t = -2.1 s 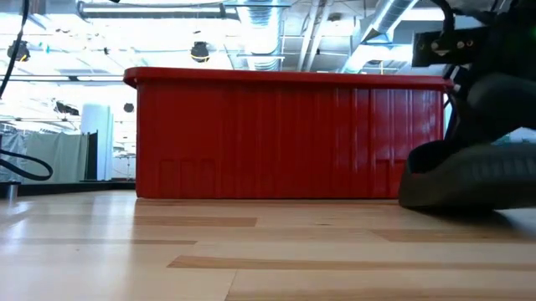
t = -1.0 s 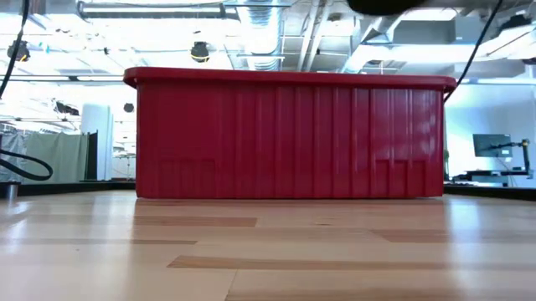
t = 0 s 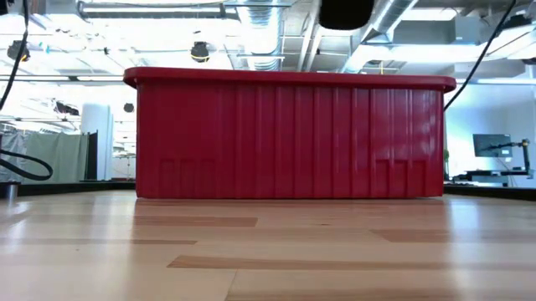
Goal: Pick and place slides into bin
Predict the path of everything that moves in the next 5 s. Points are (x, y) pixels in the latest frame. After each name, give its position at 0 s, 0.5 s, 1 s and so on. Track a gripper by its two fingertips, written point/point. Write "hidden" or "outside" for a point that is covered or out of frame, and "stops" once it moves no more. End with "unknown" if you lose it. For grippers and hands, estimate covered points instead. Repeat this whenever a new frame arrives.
black slide sandal: (347, 7) (363, 19) (352, 40) (337, 60) (334, 71) (334, 76) hidden hidden hidden hidden (346, 80)
robot's right gripper: outside (358, 11)/(358, 11) (336, 47)/(336, 47) (322, 82)/(322, 82) (325, 85)/(325, 85) (322, 99)/(322, 99) (319, 108)/(319, 108) (317, 110)/(317, 110) (314, 111)/(314, 111) (320, 112)/(320, 112) (328, 96)/(328, 96)

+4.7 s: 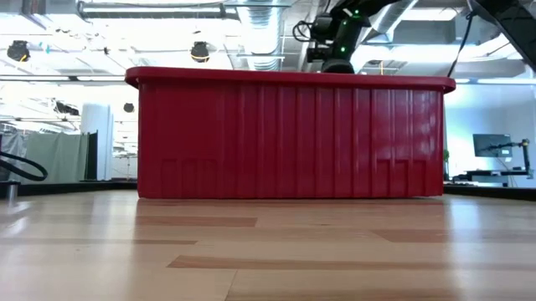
black slide sandal: (337, 83) (352, 78) hidden hidden hidden hidden hidden hidden hidden hidden hidden
robot's right gripper: (321, 104)/(321, 104) (335, 95)/(335, 95) (334, 112)/(334, 112) (321, 125)/(321, 125) (313, 134)/(313, 134) (311, 141)/(311, 139) (315, 147)/(315, 142) (317, 141)/(317, 131) (319, 134)/(319, 124) (330, 76)/(335, 70) outside/(360, 4)

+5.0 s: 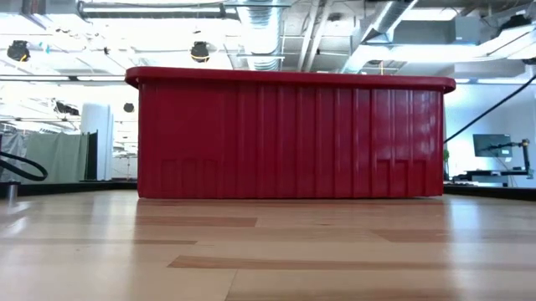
robot's right gripper: outside/(360, 4) outside outside outside outside outside outside outside outside outside outside

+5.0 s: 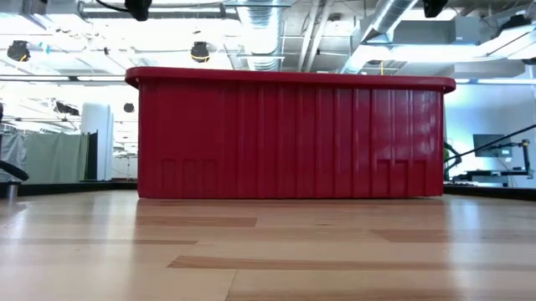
robot's left gripper: outside (186, 1)/outside outside (154, 4)/outside (158, 20)/(148, 3) outside outside outside stops
robot's right gripper: outside outside outside outside/(418, 2) outside/(427, 20) outside/(435, 26) outside stops

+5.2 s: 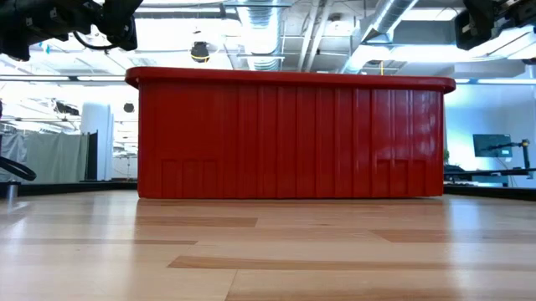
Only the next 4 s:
robot's left gripper: outside outside (139, 33)/(116, 18) (136, 47)/(112, 43) (134, 53)/(109, 51) stops

